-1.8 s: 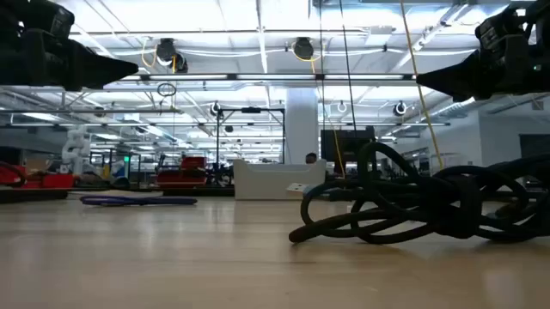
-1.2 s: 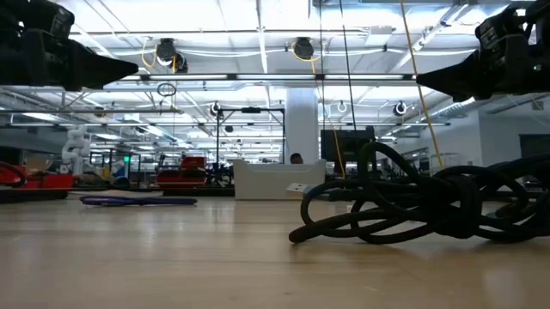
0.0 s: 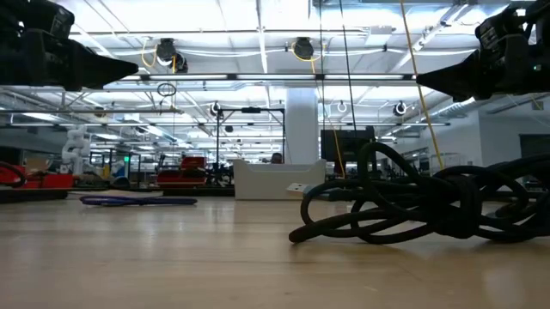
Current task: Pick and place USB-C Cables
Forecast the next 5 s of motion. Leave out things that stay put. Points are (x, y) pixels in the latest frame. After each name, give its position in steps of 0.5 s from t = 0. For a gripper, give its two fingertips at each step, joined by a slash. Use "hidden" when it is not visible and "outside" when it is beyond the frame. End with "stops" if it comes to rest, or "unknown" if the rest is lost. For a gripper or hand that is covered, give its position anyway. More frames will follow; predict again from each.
robot's left gripper: (138, 68)/(137, 67) (138, 68)/(137, 67) (138, 68)/(137, 67) (138, 68)/(137, 68) (138, 68)/(137, 67) (137, 62)/(136, 60) (136, 14)/(134, 11) outside (193, 33)/(192, 31) stops
robot's right gripper: (419, 88)/(419, 88) (418, 81)/(418, 81) (420, 35)/(420, 35) outside outside (372, 62)/(372, 62) (373, 84)/(373, 84) (401, 124)/(401, 124) (406, 142)/(405, 141) (413, 167)/(407, 164) (421, 184)/(412, 182)

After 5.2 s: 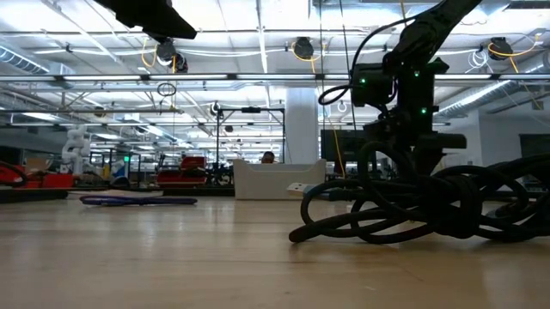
thin black coiled cable: hidden hidden hidden (370, 167) (330, 124) (291, 81) (269, 72) (272, 111) (278, 132) (283, 143) (282, 154)
robot's right gripper: (416, 185)/(407, 182) (423, 194)/(413, 191) (414, 193)/(411, 192) (369, 159)/(368, 158) (305, 87)/(306, 86) (274, 41)/(276, 41) (266, 86)/(267, 85) (274, 117)/(276, 115) (283, 135)/(284, 133) (290, 146)/(291, 145) (293, 155)/(294, 153)

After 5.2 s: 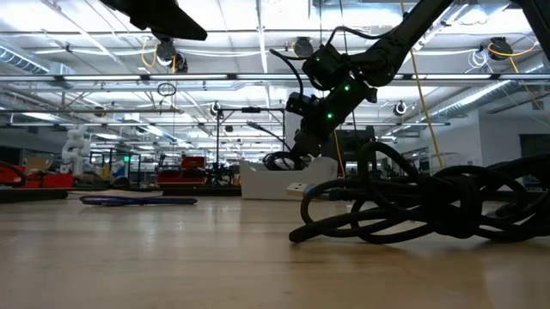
thin black coiled cable: (281, 158) (278, 176) (278, 176) (278, 176) (278, 176) (278, 176) (278, 176) (278, 176) (282, 173) (290, 178) (293, 180)
white plastic bin: (288, 180) (288, 180) (288, 180) (288, 180) (288, 180) (288, 180) (288, 180) (288, 180) (294, 180) (302, 179) (304, 179)
robot's left gripper: (207, 38)/(206, 36) (207, 38)/(206, 36) (208, 39)/(208, 37) (212, 54)/(212, 54) (212, 68)/(213, 67) (226, 82)/(226, 82) (229, 89)/(229, 89) stops
robot's right gripper: (293, 156)/(295, 152) (293, 156)/(296, 151) (266, 121)/(270, 118) (265, 142)/(267, 140) (262, 155)/(263, 153) (266, 162)/(267, 161) (265, 162)/(266, 161) (268, 174)/(269, 173) (281, 167)/(281, 167) (292, 174)/(292, 174) (305, 182)/(305, 182)

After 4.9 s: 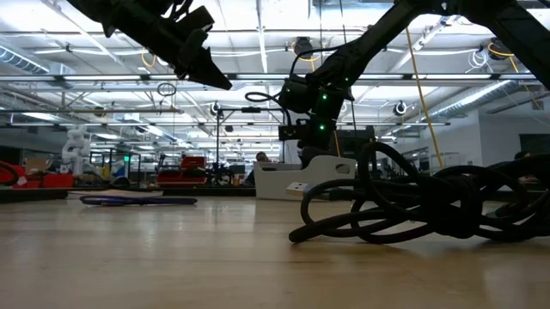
thin black coiled cable: (293, 180) (293, 180) (290, 180) (285, 180) (282, 180) hidden hidden hidden hidden hidden hidden
white plastic bin: (304, 179) (304, 179) (300, 180) (295, 180) (288, 180) (278, 180) (267, 180) stops
robot's left gripper: (230, 87)/(231, 86) (230, 87)/(231, 86) (231, 86)/(231, 85) (232, 84)/(232, 84) (228, 90)/(229, 90) (228, 90)/(228, 90) (222, 104)/(222, 104) (221, 122)/(221, 121) (200, 132)/(200, 132) (169, 137)/(170, 135) (136, 146)/(138, 140)
robot's right gripper: (306, 182)/(306, 182) (302, 166)/(302, 162) (341, 135)/(343, 135) (357, 162)/(357, 161) (338, 167)/(338, 167) (317, 164)/(317, 164) (327, 150)/(327, 150) (308, 164)/(308, 164) (308, 161)/(308, 161) (321, 150)/(321, 150) (333, 137)/(333, 137)

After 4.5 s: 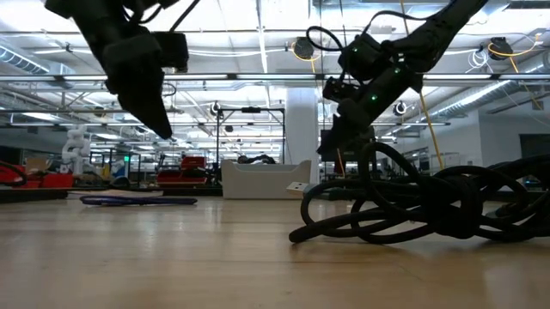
purple coiled cable: (137, 201) (137, 201) (137, 201) (138, 201) (138, 201) (139, 201) (162, 186) (190, 166) (225, 122) (254, 120) (266, 146)
robot's left gripper: (169, 137)/(170, 135) (136, 146)/(138, 140) (121, 163)/(121, 164) (133, 175)/(135, 177) (130, 195)/(128, 200) (133, 205)/(132, 207) (149, 198)/(149, 198) (176, 177)/(176, 177) (221, 120)/(221, 120) (251, 110)/(251, 110) (261, 154)/(261, 154)
robot's right gripper: (321, 150)/(321, 150) (333, 137)/(333, 137) (332, 132)/(332, 132) (332, 131)/(332, 131) (331, 130)/(331, 130) (331, 130)/(331, 130) (323, 123)/(323, 123) (327, 127)/(327, 127) (326, 126)/(326, 126) (326, 125)/(326, 125) (340, 127)/(340, 127)

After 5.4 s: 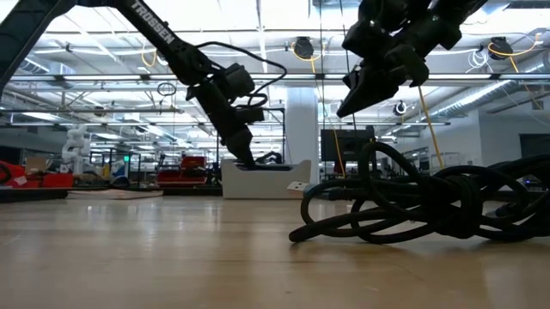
black braided cable bundle: (435, 201) (435, 201) (435, 201) (435, 201) (435, 201) (435, 201) (435, 201) (415, 197) (374, 144) (344, 102) (323, 88)
robot's left gripper: (253, 165)/(254, 165) (250, 164)/(252, 166) (249, 87)/(251, 86) (249, 78)/(248, 75) (251, 67)/(246, 57) (268, 89)/(266, 80) (275, 87)/(274, 79) (273, 98)/(272, 92) (249, 129)/(246, 126) (211, 146)/(206, 146) (195, 154)/(191, 156)
robot's right gripper: (341, 114)/(341, 114) (341, 113)/(341, 113) (354, 120)/(354, 120) (404, 83)/(402, 85) (501, 104)/(449, 139) outside/(467, 169) (548, 193)/(472, 209) (513, 198)/(485, 203) (422, 125)/(414, 129) (364, 90)/(361, 92) (338, 90)/(337, 91)

